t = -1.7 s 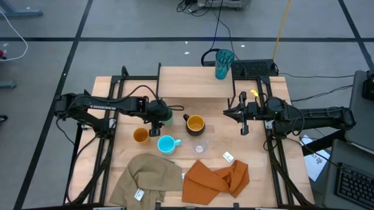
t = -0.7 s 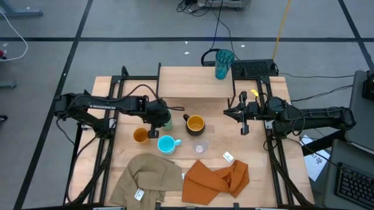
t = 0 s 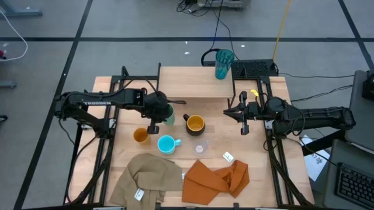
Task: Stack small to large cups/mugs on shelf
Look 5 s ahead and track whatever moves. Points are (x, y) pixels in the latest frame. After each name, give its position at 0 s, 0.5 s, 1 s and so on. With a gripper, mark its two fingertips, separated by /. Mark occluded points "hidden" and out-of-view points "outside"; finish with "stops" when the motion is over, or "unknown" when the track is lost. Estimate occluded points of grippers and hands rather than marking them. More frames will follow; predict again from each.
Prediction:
green plastic cup: (167, 114) (172, 102) (178, 91) (182, 88) (186, 98) (189, 104) (193, 107) stops
robot's left gripper: (167, 120)/(167, 120) (168, 114)/(168, 114) (177, 101)/(177, 101) (181, 96)/(181, 96) (181, 109)/(181, 109) (184, 110)/(184, 111) (189, 115)/(189, 115) (189, 115)/(189, 115) (190, 114)/(189, 114) (189, 112)/(189, 112) (188, 110)/(188, 110)
robot's right gripper: (223, 112)/(223, 111) (225, 111)/(225, 110) (225, 111)/(225, 110) (225, 112)/(224, 110) (219, 113)/(219, 103) (208, 115)/(208, 103) (207, 115)/(207, 103) (204, 117)/(203, 106) (201, 117)/(200, 105) stops

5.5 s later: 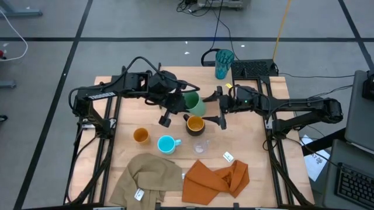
green plastic cup: (195, 104) (198, 105) (199, 106) (199, 105) (199, 105) (198, 103) (200, 98) (203, 87) (204, 80) (204, 74) (204, 71)
robot's left gripper: (190, 109)/(190, 109) (194, 111)/(193, 111) (194, 111)/(194, 111) (194, 110)/(193, 111) (196, 107)/(194, 111) (193, 99)/(191, 106) (175, 93)/(174, 101) (158, 94)/(159, 101) (148, 103)/(151, 110) (147, 108)/(150, 114) (147, 109)/(150, 115)
robot's right gripper: (202, 118)/(201, 103) (200, 119)/(198, 104) (198, 119)/(197, 105) (198, 118)/(197, 105) (198, 118)/(196, 105) (197, 116)/(196, 102) (198, 110)/(198, 97) (199, 98)/(203, 85) (200, 89)/(207, 77) (196, 79)/(207, 71) (196, 76)/(206, 70)

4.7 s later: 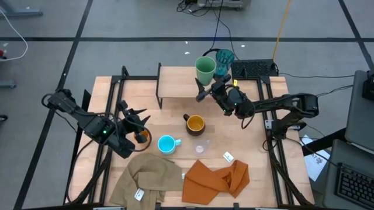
robot's right gripper: (196, 77)/(207, 70) (194, 77)/(205, 71) (189, 76)/(199, 70) (192, 73)/(203, 68) stops

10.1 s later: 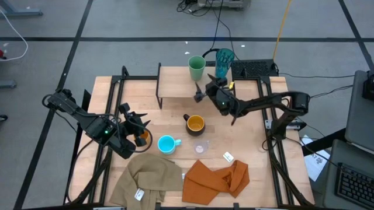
robot's left gripper: (148, 114)/(150, 120) (148, 113)/(151, 119) (149, 114)/(152, 120) (164, 118)/(165, 125) (172, 108)/(173, 115) (186, 118)/(185, 124) (191, 123)/(189, 129) (193, 124)/(190, 133) stops
robot's right gripper: (195, 82)/(207, 75) (200, 104)/(211, 91) (215, 125)/(220, 113) (215, 127)/(218, 120) (225, 125)/(225, 125) (228, 127)/(228, 127) (227, 131)/(227, 129) stops

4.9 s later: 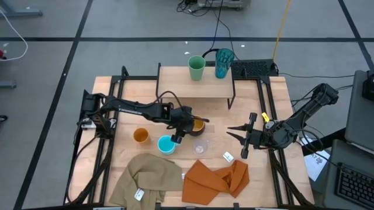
black mug with yellow interior: (195, 125) (195, 125) (195, 125) (195, 123) (193, 124) (186, 114) (178, 98) (173, 82) (172, 70) (173, 64) (172, 63)
robot's left gripper: (193, 125)/(190, 132) (193, 125)/(190, 133) (193, 127)/(191, 132) (192, 130)/(191, 131) (189, 132)/(189, 132) (185, 126)/(184, 126) (177, 103)/(177, 103) (173, 89)/(173, 90) (172, 77)/(172, 77) (170, 70)/(170, 71) (170, 68)/(170, 68)

